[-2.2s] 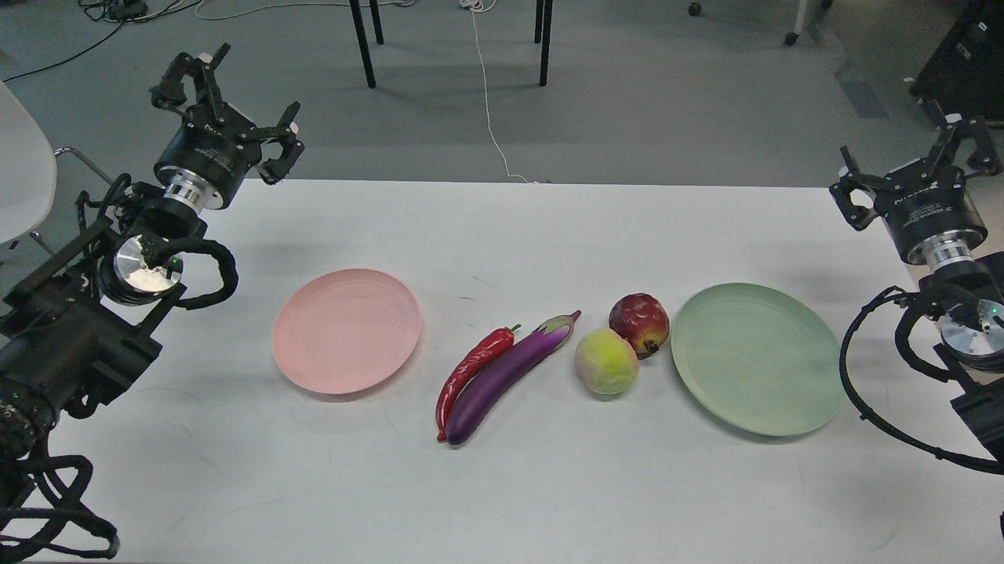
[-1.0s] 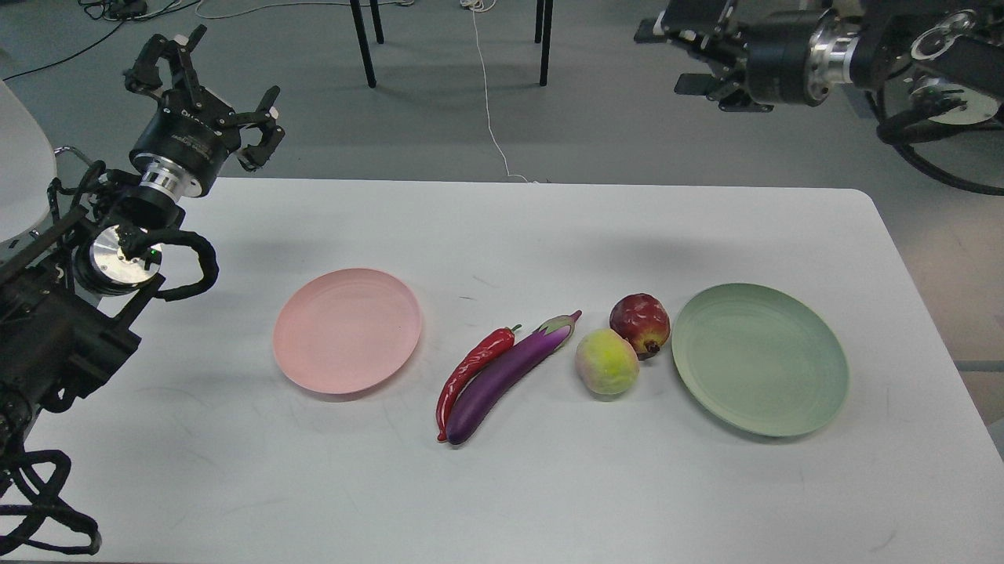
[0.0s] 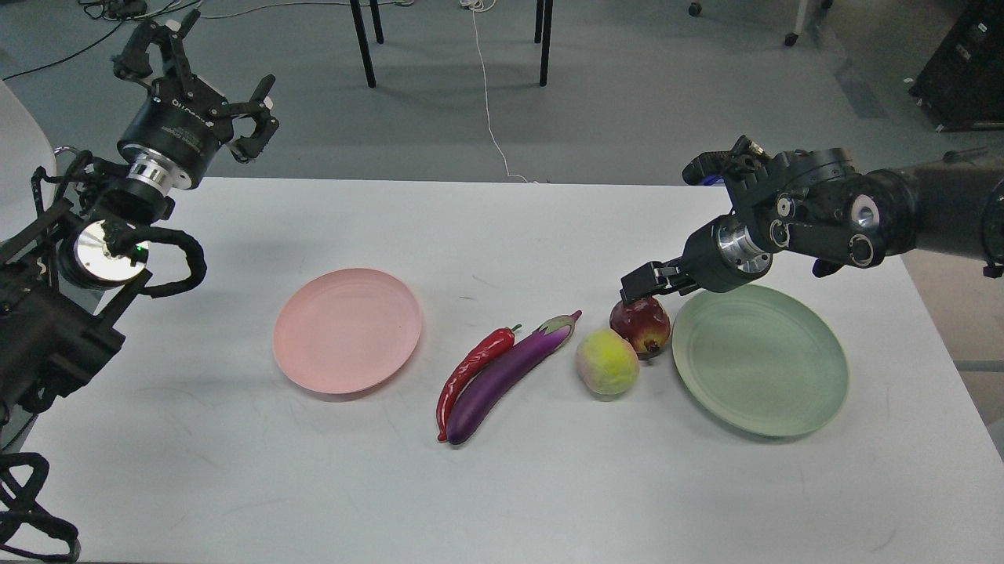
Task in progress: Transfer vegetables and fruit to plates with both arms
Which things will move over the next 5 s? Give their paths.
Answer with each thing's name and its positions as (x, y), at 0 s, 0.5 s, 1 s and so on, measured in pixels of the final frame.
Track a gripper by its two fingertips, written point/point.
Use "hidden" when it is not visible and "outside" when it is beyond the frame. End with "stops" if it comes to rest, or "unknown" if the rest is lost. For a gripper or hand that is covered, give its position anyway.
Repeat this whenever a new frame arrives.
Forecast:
dark red pomegranate: (640, 326) (643, 317) (678, 305) (754, 308) (775, 318) (770, 304) (771, 310) (768, 321) stops
yellow-green peach: (606, 362) (606, 362) (606, 362) (606, 362) (606, 362) (606, 362) (607, 363) (601, 370) (579, 380) (571, 386) (568, 388)
robot's left gripper: (199, 17)/(270, 76) (205, 16)/(274, 76) (199, 14)/(270, 73) (197, 10)/(268, 70) (192, 9)/(263, 70) (188, 7)/(260, 68) (172, 2)/(245, 64) outside/(235, 61) outside/(222, 55) outside/(207, 53) outside/(207, 53)
robot's right gripper: (623, 297)/(675, 291) (616, 320)/(654, 316) (648, 265)/(674, 264) (753, 306)/(788, 306) (748, 308)/(800, 308) (671, 265)/(719, 272) (554, 328)/(602, 324) (569, 340)/(618, 327) (556, 362)/(604, 346) (533, 385)/(579, 368) (535, 382)/(567, 371)

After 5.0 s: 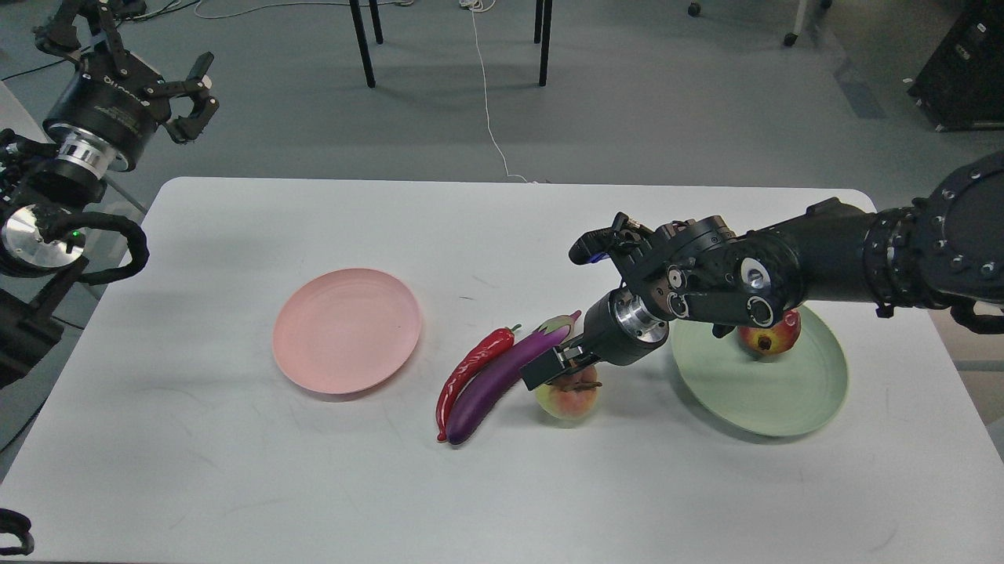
yellow-green peach: (568, 389) (607, 334) (737, 365) (729, 376) stops
purple eggplant: (505, 374) (505, 374) (505, 374) (505, 374) (505, 374) (505, 374) (505, 374) (505, 374) (506, 376) (508, 379) (447, 338)
robot's left gripper: outside/(207, 53) outside/(206, 51) outside/(208, 52) outside/(206, 52) outside/(240, 41) (390, 73)/(379, 124) (555, 278)/(511, 247) (555, 382)/(523, 333) (529, 386)/(508, 357) (517, 380)/(511, 371) (521, 342)/(517, 336)
robot's right gripper: (535, 382)/(567, 370) (580, 322)/(615, 316) (704, 349)/(742, 341) (709, 352)/(759, 342) (669, 206)/(717, 216) (757, 23)/(751, 94) (865, 65)/(816, 140) (971, 149)/(905, 207) (975, 158)/(908, 215) (975, 155)/(907, 212) (979, 151)/(911, 209)

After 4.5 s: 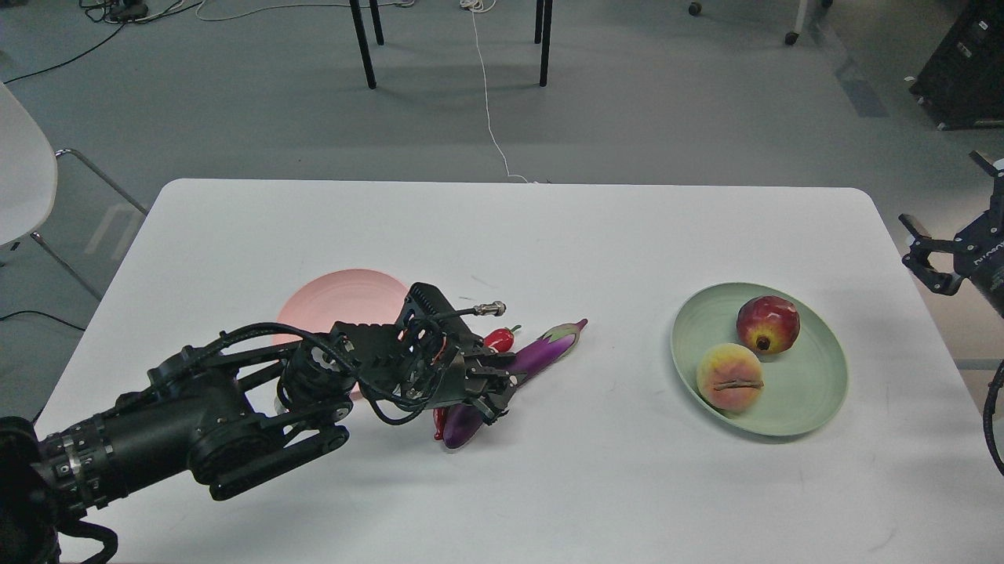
purple eggplant: (508, 379) (442, 334) (376, 315) (335, 317) stops
red chili pepper: (469, 371) (469, 371) (469, 371) (469, 371) (469, 371) (469, 371) (469, 371) (473, 350) (434, 308) (381, 309) (383, 327)
robot's left gripper: (517, 379)/(511, 372) (511, 333)/(506, 328) (348, 304)/(337, 296) (364, 323)/(325, 298) (408, 303)/(369, 274) (489, 370)/(459, 333) (488, 377)/(469, 352) (469, 373)/(465, 368) (433, 301)/(427, 294) (398, 331)/(364, 300) (415, 229)/(363, 219)
robot's right gripper: (975, 155)/(907, 212) (980, 151)/(911, 209) (969, 148)/(902, 206) (972, 139)/(904, 198) (973, 140)/(905, 199) (976, 139)/(908, 198) (985, 131)/(913, 190) (986, 130)/(914, 189) (988, 130)/(916, 190) (986, 129)/(914, 189) outside/(930, 159)

